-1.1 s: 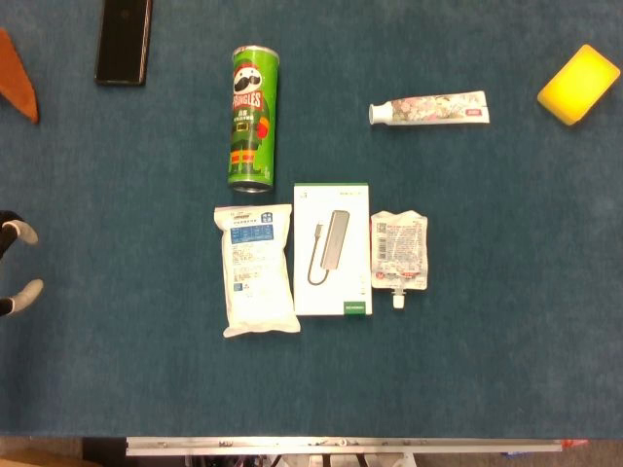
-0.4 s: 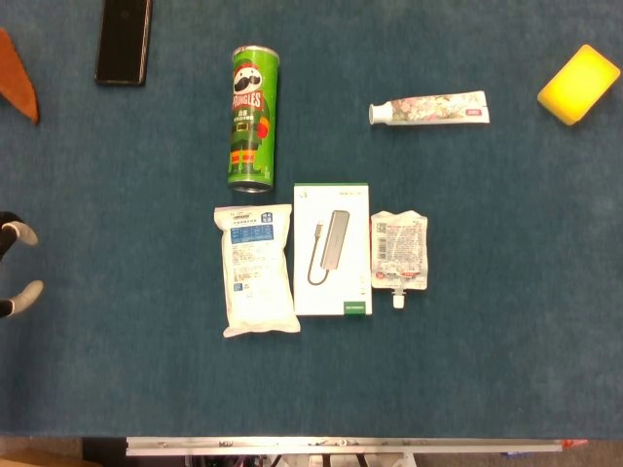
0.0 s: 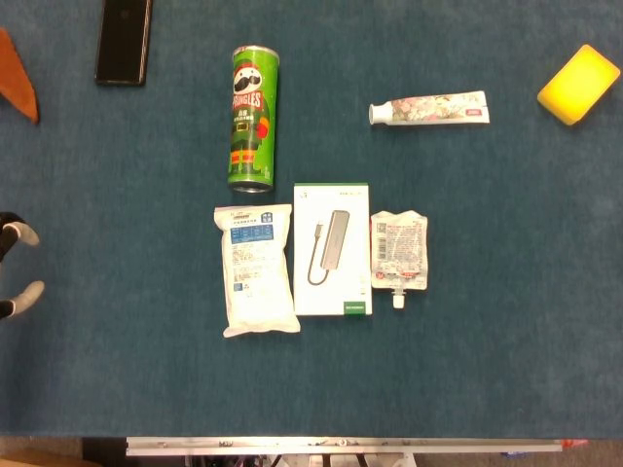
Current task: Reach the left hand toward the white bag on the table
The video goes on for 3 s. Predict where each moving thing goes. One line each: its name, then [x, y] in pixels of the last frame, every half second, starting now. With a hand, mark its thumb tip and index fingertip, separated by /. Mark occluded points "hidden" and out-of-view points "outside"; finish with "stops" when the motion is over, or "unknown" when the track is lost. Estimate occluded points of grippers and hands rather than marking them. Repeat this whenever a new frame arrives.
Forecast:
left robot hand: [42, 284]/[36, 243] [48, 283]/[40, 251] [82, 290]/[18, 294] [83, 288]/[24, 294] [95, 261]/[60, 285] [110, 225]/[109, 272] [111, 222]/[123, 268]

